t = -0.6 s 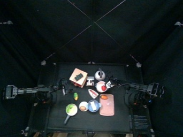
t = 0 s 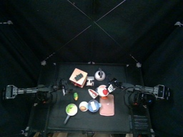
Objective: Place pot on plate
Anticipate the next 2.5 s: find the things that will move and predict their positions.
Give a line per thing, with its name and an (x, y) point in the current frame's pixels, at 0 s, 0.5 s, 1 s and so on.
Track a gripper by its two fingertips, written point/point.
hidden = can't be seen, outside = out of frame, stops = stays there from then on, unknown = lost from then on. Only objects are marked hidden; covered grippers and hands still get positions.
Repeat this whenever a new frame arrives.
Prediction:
white pot: (103, 91) (106, 101) (107, 106) (108, 108) stops
red toy strawberry: (106, 92) (109, 102) (110, 107) stops
robot's right gripper: (105, 88)/(106, 87) (108, 98)/(109, 97) (109, 103)/(109, 102) (109, 103)/(109, 102) (108, 104)/(110, 100) (108, 104)/(110, 100)

